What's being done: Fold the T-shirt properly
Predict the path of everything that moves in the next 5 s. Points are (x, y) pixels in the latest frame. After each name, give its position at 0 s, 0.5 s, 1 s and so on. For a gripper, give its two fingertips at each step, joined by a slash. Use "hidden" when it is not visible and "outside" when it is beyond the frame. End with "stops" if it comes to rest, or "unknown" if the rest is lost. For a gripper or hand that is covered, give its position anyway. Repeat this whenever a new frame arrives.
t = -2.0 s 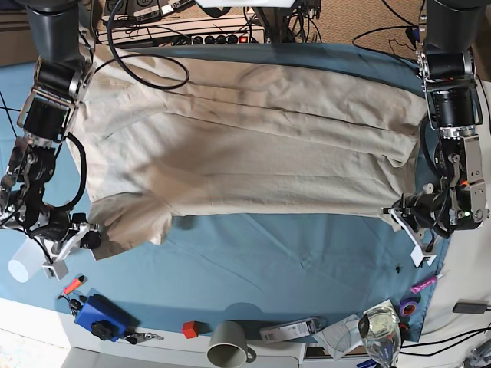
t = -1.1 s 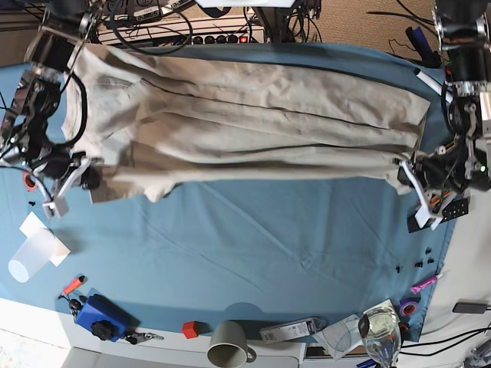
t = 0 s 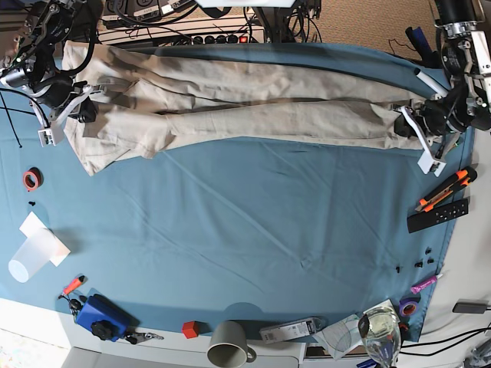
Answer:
beige T-shirt: (225, 104) (225, 104) (225, 105) (225, 105) (225, 106) (222, 106) (193, 103) (181, 103) (176, 103) stops
robot's left gripper: (397, 134)/(396, 134) (419, 137)/(396, 134) (409, 127)/(388, 125) (401, 129)/(397, 129) (399, 137)/(395, 137) (391, 146)/(388, 145) (317, 123)/(314, 120) (237, 129)/(234, 126) (221, 132)/(202, 115) (236, 125)/(223, 116) (226, 116)/(225, 116)
robot's right gripper: (95, 110)/(94, 110) (100, 99)/(89, 101) (102, 101)/(91, 102) (102, 101)/(91, 103) (93, 116)/(81, 117) (90, 120)/(79, 122) stops

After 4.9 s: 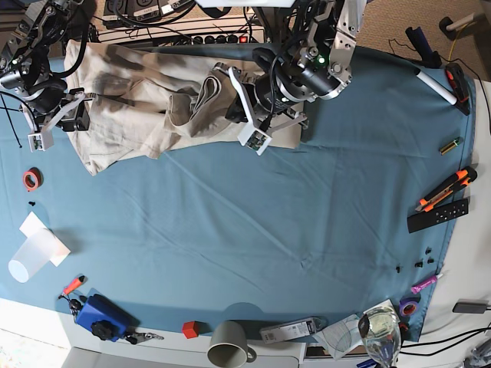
beige T-shirt: (176, 103) (176, 103) (176, 103) (176, 103) (176, 103) (176, 103) (177, 104) (178, 106) (169, 118) (158, 126) (160, 128)
robot's left gripper: (227, 119)/(227, 119) (202, 106)/(202, 105) (204, 109)/(203, 109) (264, 109)/(263, 109) (266, 102)/(266, 102) (266, 97)/(265, 96) (266, 97)/(265, 96) (265, 100)/(264, 99) (267, 100)/(266, 100) (279, 101)/(278, 100) (342, 105)/(341, 105)
robot's right gripper: (89, 119)/(78, 120) (89, 119)/(78, 120) (84, 121)/(73, 122) (42, 122)/(32, 120) (48, 105)/(29, 104) (63, 103)/(44, 103) (85, 99)/(74, 94) (120, 109)/(111, 108) (94, 148)/(91, 148) (90, 155)/(87, 155) (106, 147)/(103, 148)

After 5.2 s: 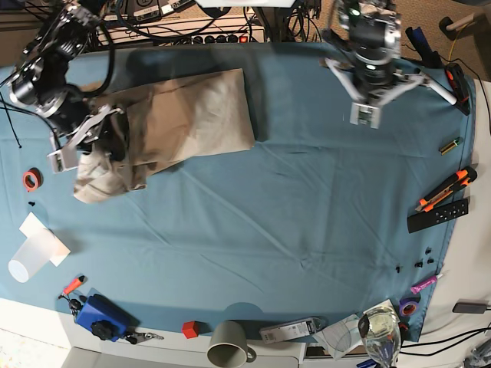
beige T-shirt: (164, 127) (186, 123) (192, 122) stops
robot's left gripper: (376, 109)/(375, 109) (402, 113)/(401, 113) (401, 109)/(400, 109) (401, 109)/(400, 109) (345, 118)/(344, 118) (345, 113)/(344, 112) (371, 100)/(370, 100) (373, 44)/(372, 44) (372, 6)/(371, 6) outside (356, 16)/(355, 16)
robot's right gripper: (125, 148)/(122, 149) (175, 140)/(172, 142) (224, 121)/(212, 132) (197, 139)/(183, 150) (170, 126)/(169, 127) (182, 124)/(182, 124) (117, 113)/(116, 114) (109, 49)/(108, 49) (112, 4)/(111, 4) outside (171, 10)/(171, 10)

